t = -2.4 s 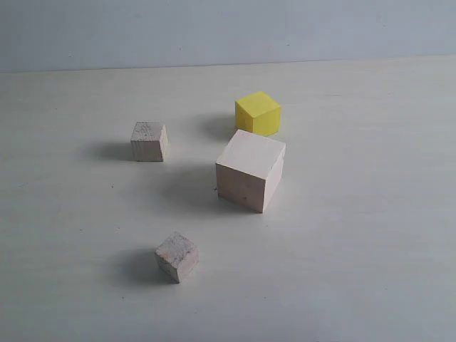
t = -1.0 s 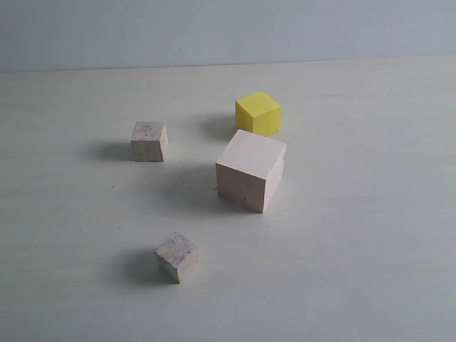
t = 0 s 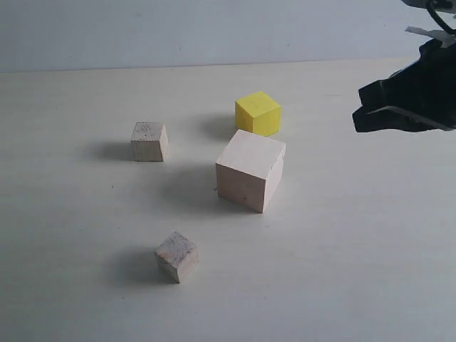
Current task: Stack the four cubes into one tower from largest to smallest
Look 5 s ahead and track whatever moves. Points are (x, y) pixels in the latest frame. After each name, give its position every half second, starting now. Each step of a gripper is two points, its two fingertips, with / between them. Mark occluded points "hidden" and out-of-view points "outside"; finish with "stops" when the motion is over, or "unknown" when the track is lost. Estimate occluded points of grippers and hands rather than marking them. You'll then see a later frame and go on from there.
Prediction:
large pale wooden cube: (251, 170) (251, 170) (251, 170) (247, 170) (237, 169) (230, 168) (224, 168) (222, 168) (205, 169) stops
robot's right gripper: (355, 123)/(355, 123) (354, 96)/(355, 96) (332, 142)/(332, 142) (299, 153)/(299, 153) (261, 169)/(262, 169) (257, 169)/(257, 169) (252, 167)/(252, 167) (248, 165)/(249, 165) (236, 166)/(236, 166) (238, 158)/(238, 158) (237, 153)/(237, 153)

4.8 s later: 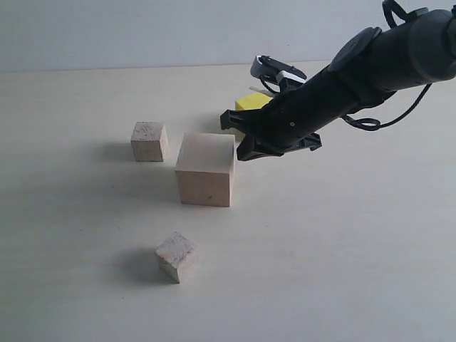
yellow cube: (258, 116) (258, 116) (258, 116) (258, 116) (258, 116) (258, 116) (258, 116) (258, 116) (260, 115) (263, 114) (254, 106)
robot's right gripper: (238, 156)/(238, 156) (237, 150)/(237, 150) (235, 143)/(235, 143) (252, 105)/(252, 105) (286, 22)/(286, 22) (254, 74)/(255, 73) (234, 96)/(267, 77) (237, 116)/(268, 97) (240, 113)/(271, 94) (243, 111)/(278, 92) (248, 122)/(278, 112)

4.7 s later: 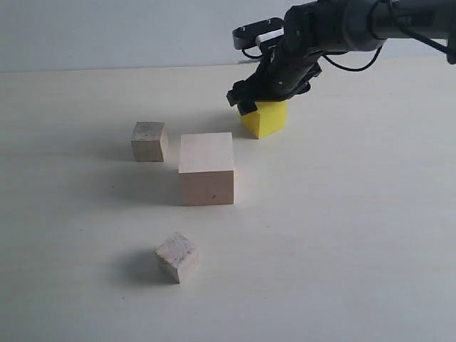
yellow cube: (264, 113) (248, 102) (233, 90) (218, 78) (207, 121) (203, 130) (204, 133) stops
robot's right gripper: (243, 111)/(280, 98) (255, 105)/(285, 93) (239, 100)/(248, 72) (217, 101)/(221, 72) (210, 144)/(208, 113) (205, 150)/(207, 120) (205, 153)/(207, 123) (205, 153)/(207, 123) (204, 153)/(207, 121) (203, 153)/(207, 122) (200, 155)/(208, 114)

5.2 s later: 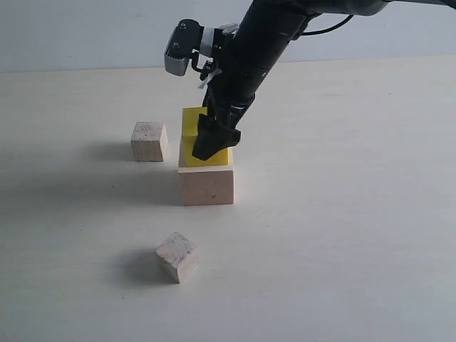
robot's left gripper: outside outside outside outside outside outside outside outside (52, 57)/(59, 51) (116, 105)/(152, 95) (118, 112)/(157, 107)
robot's right gripper: (199, 155)/(208, 112) (189, 108)/(206, 60) outside outside outside stops

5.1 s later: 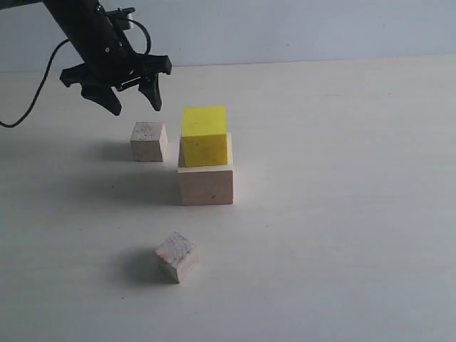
medium grained wooden cube: (149, 141) (149, 141) (149, 141) (149, 141) (149, 141) (120, 106) (131, 47) (154, 54) (176, 79) (201, 100) (197, 100)
robot's left gripper: (122, 111)/(161, 107) (128, 128)/(166, 125) (133, 129)/(170, 127) (135, 129)/(172, 127) (137, 141)/(171, 140) (111, 111)/(143, 116) (113, 42)/(151, 32) (163, 69)/(206, 57) (168, 103)/(209, 95) (188, 103)/(230, 96) (176, 100)/(218, 93)

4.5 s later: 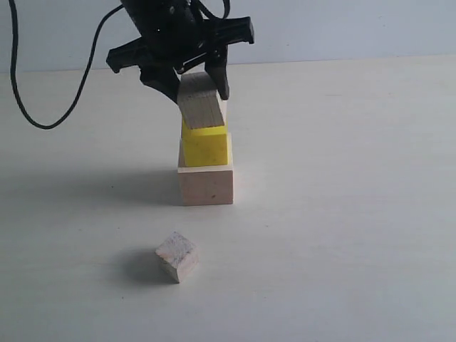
robot's left gripper: (187, 103)/(228, 95) (176, 100)/(218, 93) (176, 100)/(218, 93) (178, 104)/(219, 97) (185, 100)/(227, 91) (187, 106)/(228, 98) (187, 106)/(228, 98) (181, 107)/(235, 97) (181, 108)/(235, 97) (183, 97)/(238, 86) (150, 27)/(196, 24)

